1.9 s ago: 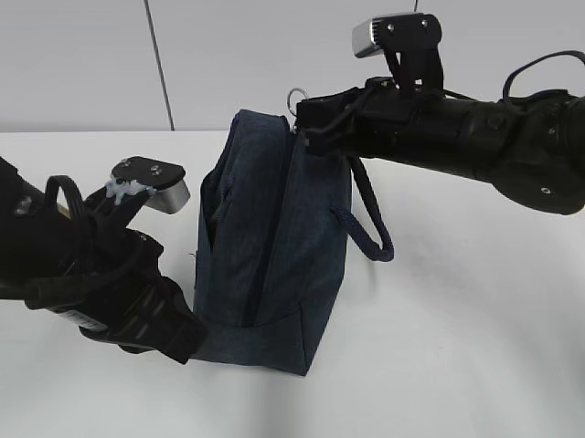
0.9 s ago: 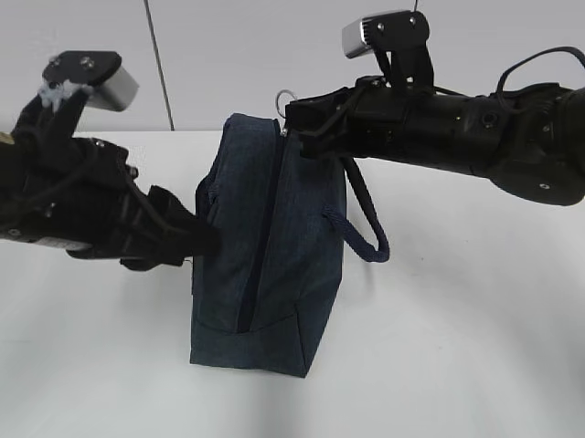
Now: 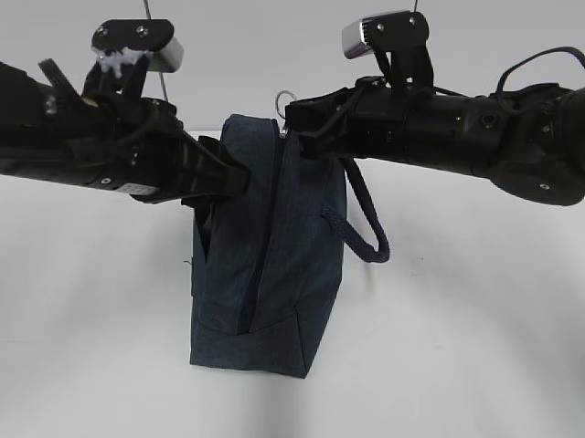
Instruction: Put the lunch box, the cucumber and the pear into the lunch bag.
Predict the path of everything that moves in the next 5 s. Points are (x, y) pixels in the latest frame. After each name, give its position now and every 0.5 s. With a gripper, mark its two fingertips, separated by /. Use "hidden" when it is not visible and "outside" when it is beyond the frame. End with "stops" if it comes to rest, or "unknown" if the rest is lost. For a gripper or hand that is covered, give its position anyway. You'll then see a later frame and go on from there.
dark blue lunch bag: (269, 246) (267, 248) (266, 250) (266, 250) (266, 252) (264, 258) (257, 270) (252, 275) stops
robot's left gripper: (224, 179)/(249, 184) (238, 191)/(239, 191) (236, 208)/(238, 208) (236, 215)/(237, 215) (232, 223)/(233, 223) (226, 228)/(227, 228) (215, 231)/(215, 232) (205, 228)/(206, 228) (202, 210)/(217, 216) (206, 152)/(236, 160) (253, 123)/(282, 128)
robot's right gripper: (294, 114)/(294, 114) (292, 113)/(292, 113) (290, 105)/(290, 105) (305, 97)/(305, 97) (307, 97)/(307, 97) (314, 109)/(314, 109) (315, 133)/(315, 133) (311, 138)/(311, 138) (309, 144)/(309, 144) stops

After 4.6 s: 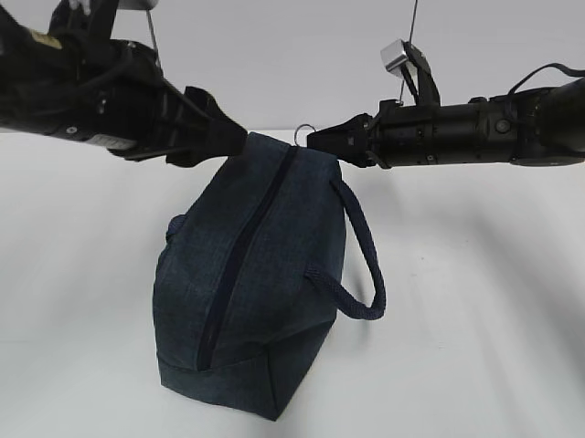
dark blue lunch bag: (253, 275) (253, 276) (253, 276) (250, 276) (247, 275) (246, 274) (245, 273) (242, 270) (238, 264) (236, 261) (234, 252)
robot's left gripper: (214, 135)/(244, 141) (257, 125)/(285, 130) (252, 144)/(271, 146) (256, 148)/(258, 148) (256, 147)/(258, 147) (257, 143)/(258, 143) (256, 138)/(258, 138) (256, 137)/(258, 137) (254, 123)/(255, 124) (253, 121)/(255, 121) (251, 113)/(252, 113)
robot's right gripper: (311, 143)/(311, 143) (311, 143)/(311, 143) (311, 143)/(311, 143) (311, 142)/(311, 142) (313, 145)/(313, 145) (315, 150)/(315, 150) (315, 161)/(315, 161) (318, 177)/(318, 177) (320, 186)/(320, 186) (320, 187)/(320, 187) (317, 186)/(329, 187)

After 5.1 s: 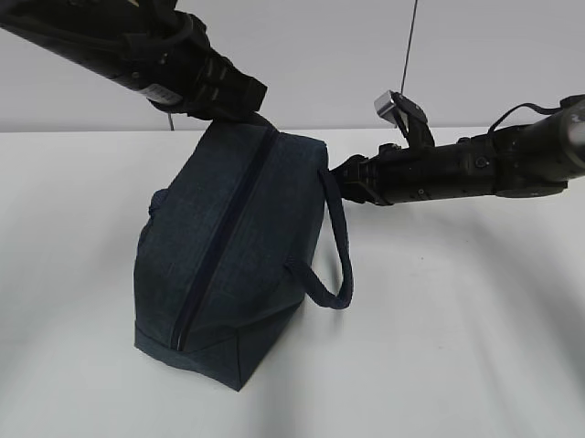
robot's left gripper: (251, 113)/(252, 113) (253, 129)/(257, 130) (220, 119)/(249, 126) (125, 97)/(156, 101) (12, 84)/(49, 89) outside outside stops
robot's right gripper: (316, 185)/(329, 187) (333, 152)/(350, 151) (359, 124)/(378, 123) (375, 59)/(397, 61) (393, 119)/(416, 120) (407, 131)/(430, 132) (449, 125)/(476, 123) (482, 135)/(512, 130) (423, 181)/(444, 182) (406, 288)/(412, 285) (407, 333)/(417, 334)

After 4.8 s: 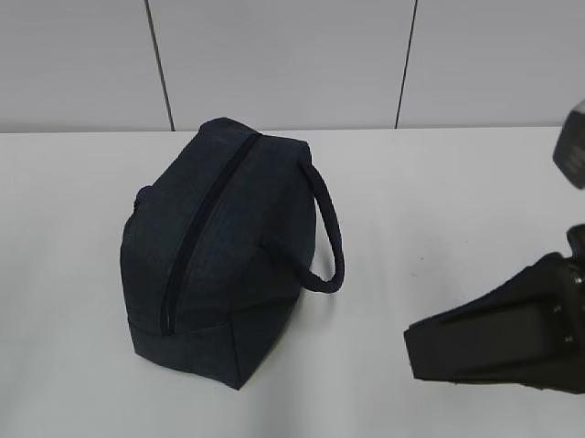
robot's right gripper: (410, 343)/(416, 341) (406, 232)/(425, 254) (398, 184)/(406, 206) (398, 128)/(407, 147) outside outside (384, 79)/(394, 90) (378, 112)/(390, 123) (403, 130)/(419, 134) (477, 101)/(496, 96) outside

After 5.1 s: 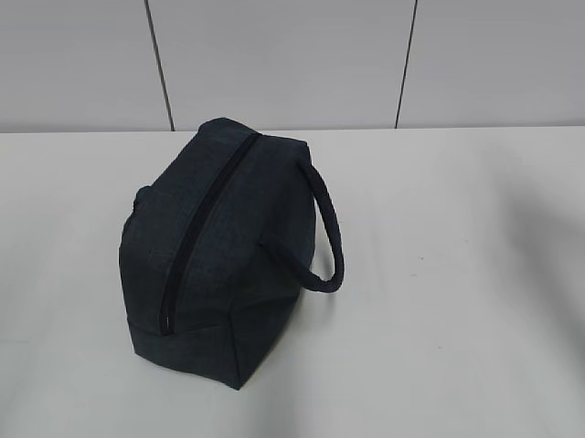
robot's right gripper: outside (547, 222)/(569, 220) (494, 249)/(512, 244) (535, 196)/(555, 190) outside outside stops

